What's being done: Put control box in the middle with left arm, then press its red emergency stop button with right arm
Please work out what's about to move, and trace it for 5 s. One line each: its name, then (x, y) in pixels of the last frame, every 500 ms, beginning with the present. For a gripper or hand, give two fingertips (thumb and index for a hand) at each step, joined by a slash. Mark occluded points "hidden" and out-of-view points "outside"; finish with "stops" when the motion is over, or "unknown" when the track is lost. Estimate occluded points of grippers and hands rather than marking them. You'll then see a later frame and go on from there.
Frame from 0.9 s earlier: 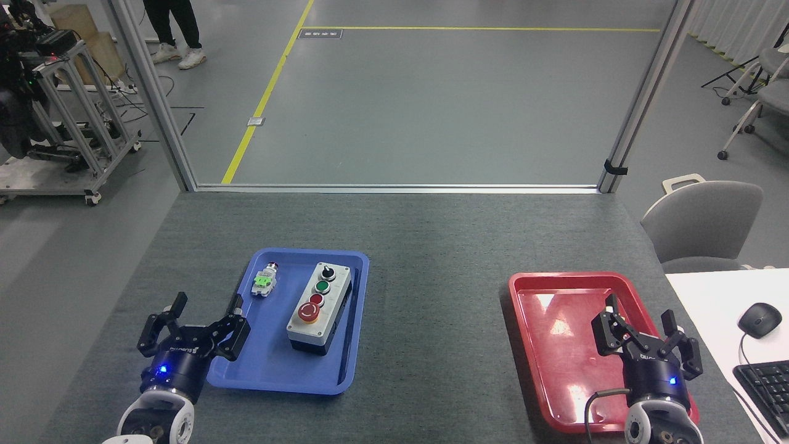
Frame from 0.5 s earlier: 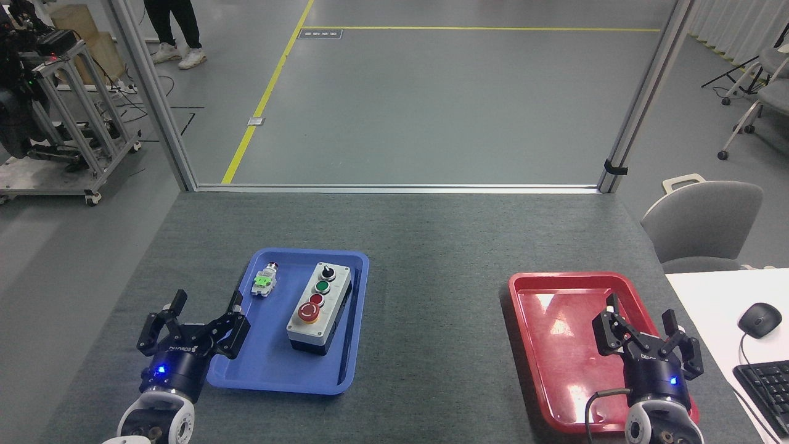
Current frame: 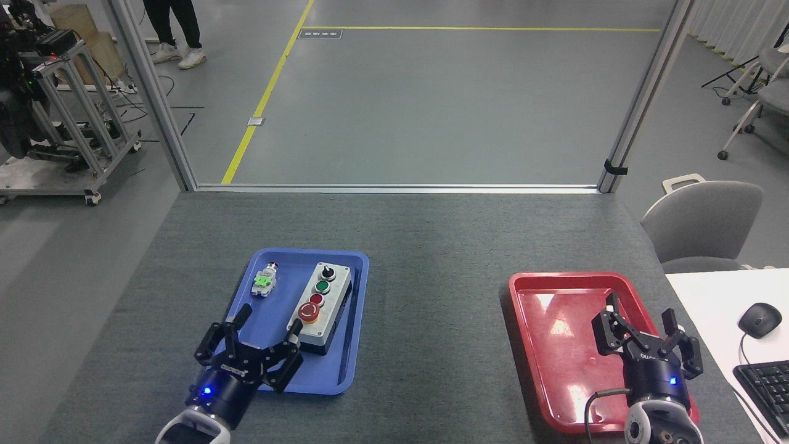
grey control box with buttons: (320, 307) (320, 307) (320, 303) (324, 302) (328, 297) (330, 270) (378, 279) (425, 326) (427, 339) stops
left robot hand: (279, 387)/(298, 323) (316, 396)/(331, 349) (311, 384)/(323, 345) (335, 373)/(343, 333) (339, 358)/(346, 324) (341, 333)/(350, 299) (387, 348)/(397, 311) (433, 397)/(442, 360) (402, 426)/(416, 384) (314, 410)/(335, 346) (238, 344)/(250, 282)
right robot hand: (603, 352)/(611, 296) (604, 354)/(613, 298) (604, 355)/(613, 300) (604, 355)/(613, 300) (603, 353)/(612, 298) (603, 352)/(611, 296) (602, 350)/(610, 294) (601, 349)/(609, 293) (599, 348)/(608, 292) (565, 341)/(574, 284) (468, 350)/(469, 290)
robot's left gripper: (253, 306)/(299, 320) (288, 328)/(331, 343) (276, 321)/(320, 334) (298, 316)/(340, 327) (320, 303)/(339, 308) (305, 257)/(305, 257) (387, 280)/(387, 280) (422, 337)/(428, 340) (396, 339)/(441, 356) (271, 325)/(318, 337) (192, 273)/(239, 271)
robot's right gripper: (664, 308)/(612, 295) (665, 310)/(613, 297) (665, 311)/(613, 297) (665, 310)/(613, 297) (665, 310)/(612, 297) (665, 307)/(612, 294) (663, 306)/(611, 293) (664, 306)/(612, 292) (659, 305)/(607, 292) (596, 273)/(596, 273) (445, 297)/(445, 297)

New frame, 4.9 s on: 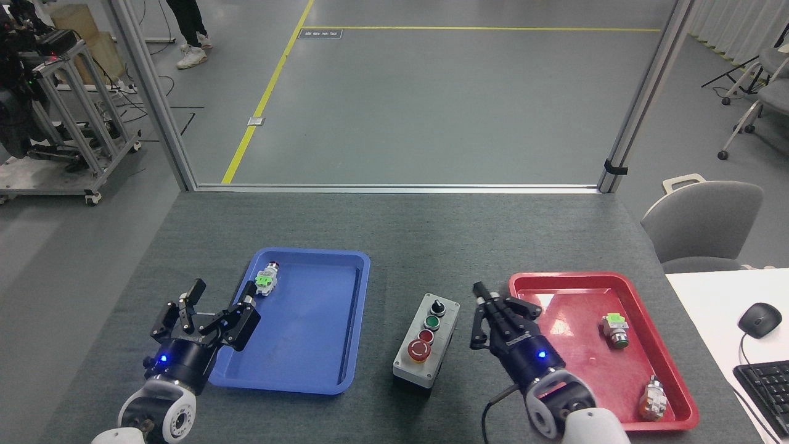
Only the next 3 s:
left robot hand: (238, 347)/(251, 285) (238, 332)/(244, 273) (239, 330)/(243, 272) (251, 349)/(256, 293) (260, 363)/(265, 308) stops
right robot hand: (476, 345)/(478, 285) (438, 368)/(436, 310) (422, 381)/(419, 327) (421, 386)/(418, 334) (466, 352)/(465, 298) (538, 313)/(542, 255) (576, 356)/(577, 296)
robot's left gripper: (200, 278)/(247, 279) (189, 274)/(236, 267) (192, 278)/(239, 270) (201, 296)/(247, 288) (217, 317)/(261, 308) stops
robot's right gripper: (468, 287)/(468, 287) (417, 311)/(417, 311) (417, 331)/(417, 331) (412, 339)/(412, 339) (447, 321)/(408, 346) (604, 253)/(555, 251) (631, 309)/(578, 303)

